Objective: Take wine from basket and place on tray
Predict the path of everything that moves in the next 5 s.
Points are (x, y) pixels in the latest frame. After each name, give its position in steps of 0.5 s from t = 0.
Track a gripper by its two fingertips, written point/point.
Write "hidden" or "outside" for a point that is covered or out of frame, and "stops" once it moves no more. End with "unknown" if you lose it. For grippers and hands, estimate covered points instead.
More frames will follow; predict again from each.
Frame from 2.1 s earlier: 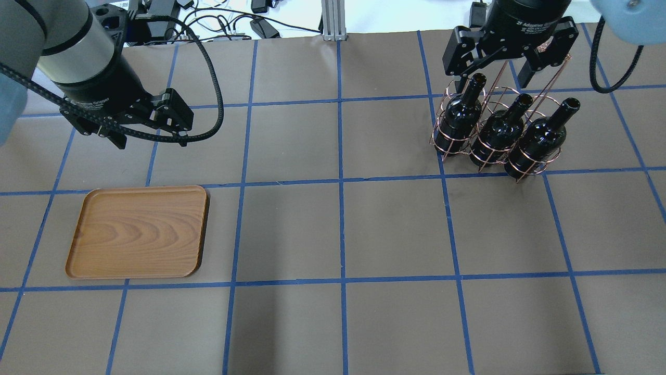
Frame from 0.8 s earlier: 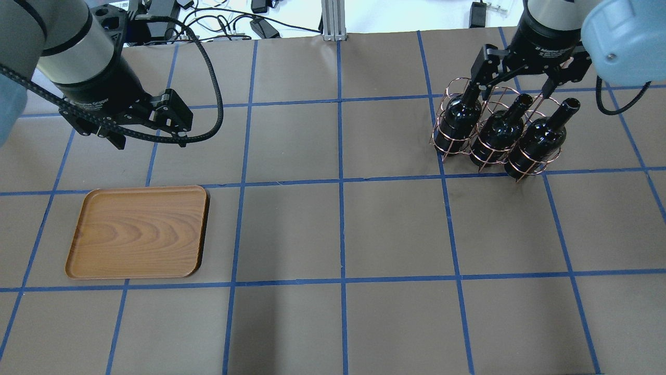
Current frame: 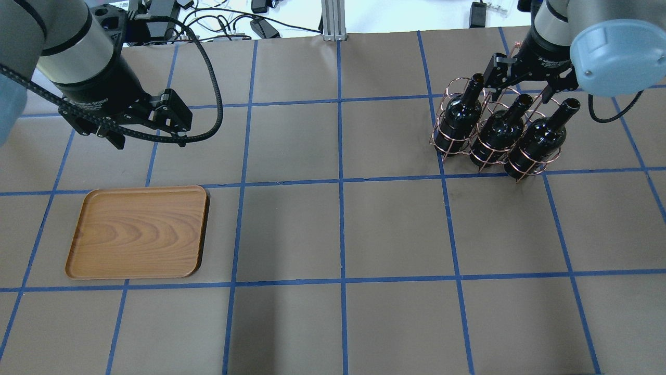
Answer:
dark wine bottle: (499, 132) (499, 132) (499, 132) (499, 132) (507, 121) (515, 108) (519, 101) (517, 102) (450, 119) (395, 144) (349, 168)
robot's left gripper: (128, 144)/(184, 142) (128, 144)/(184, 142) (128, 146)/(184, 143) (130, 147)/(185, 145) (130, 147)/(185, 145) (129, 144)/(184, 144) (128, 144)/(184, 143) (127, 142)/(183, 141) (123, 141)/(178, 140) (101, 137)/(157, 132) (77, 137)/(133, 129)
robot's right gripper: (497, 96)/(544, 98) (495, 97)/(536, 99) (497, 104)/(533, 104) (501, 110)/(530, 110) (507, 111)/(524, 111) (517, 94)/(535, 93) (543, 63)/(564, 63) (531, 65)/(554, 65) (456, 84)/(478, 87) (381, 116)/(401, 121) (338, 144)/(356, 149)

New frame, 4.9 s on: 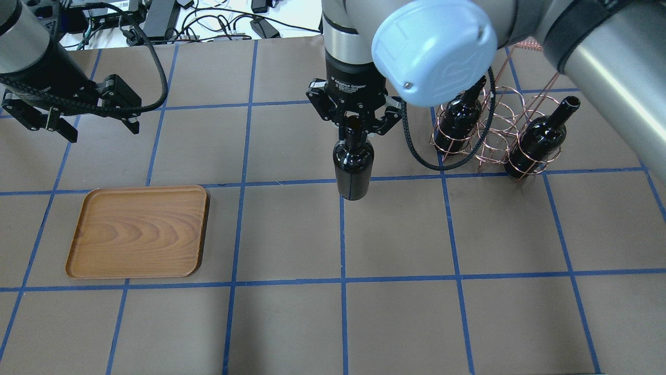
dark wine bottle: (353, 165) (336, 180) (326, 188) (318, 191) (312, 195) (309, 197) stops
robot's left gripper: (81, 137)/(137, 129) (73, 138)/(130, 129) (73, 139)/(129, 130) (73, 141)/(130, 132) (74, 143)/(130, 133) (75, 145)/(131, 135) (76, 145)/(132, 136) (84, 143)/(139, 134) (118, 135)/(172, 130) (179, 137)/(232, 140) (234, 146)/(285, 155)
robot's right gripper: (345, 137)/(363, 142) (324, 161)/(340, 166) (318, 162)/(335, 167) (308, 166)/(324, 172) (299, 173)/(315, 179) (298, 175)/(314, 180) (293, 173)/(320, 182) (306, 154)/(338, 163) (386, 113)/(424, 117) (453, 93)/(496, 95) (464, 102)/(509, 104)

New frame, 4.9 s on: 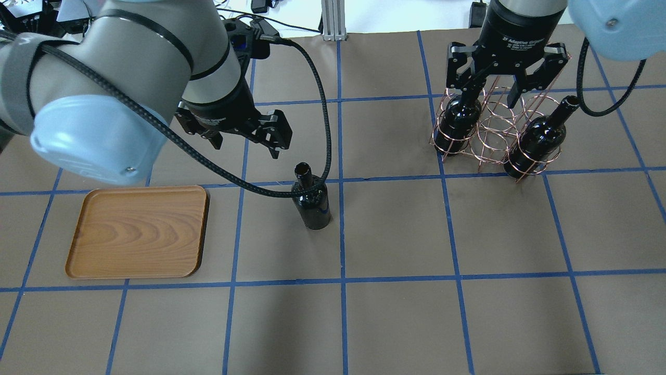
dark wine bottle: (311, 200) (311, 200) (311, 200) (311, 200) (311, 200) (309, 199) (308, 197) (283, 179) (201, 168) (140, 182) (116, 197)
robot's left gripper: (224, 144)/(276, 153) (265, 147)/(314, 157) (279, 159)/(322, 167) (284, 167)/(322, 174) (288, 173)/(320, 179) (291, 175)/(319, 181) (296, 183)/(312, 186) (267, 159)/(283, 162) (171, 131)/(188, 134) (105, 158)/(122, 161) (79, 174)/(94, 176)
robot's right gripper: (463, 102)/(508, 103) (466, 101)/(512, 103) (470, 96)/(507, 98) (461, 91)/(519, 94) stops

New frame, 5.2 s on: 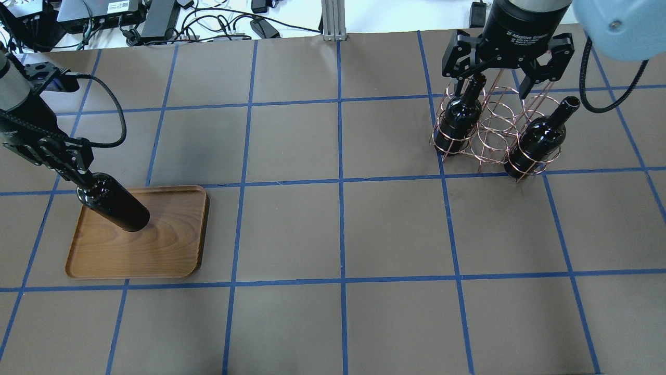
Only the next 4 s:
robot's left gripper: (75, 175)/(91, 177) (77, 179)/(92, 181) (74, 181)/(96, 183) (51, 158)/(100, 159) (106, 122)/(158, 122) (153, 118)/(205, 118) (161, 123)/(213, 125) (162, 128)/(214, 131) (149, 133)/(203, 136)

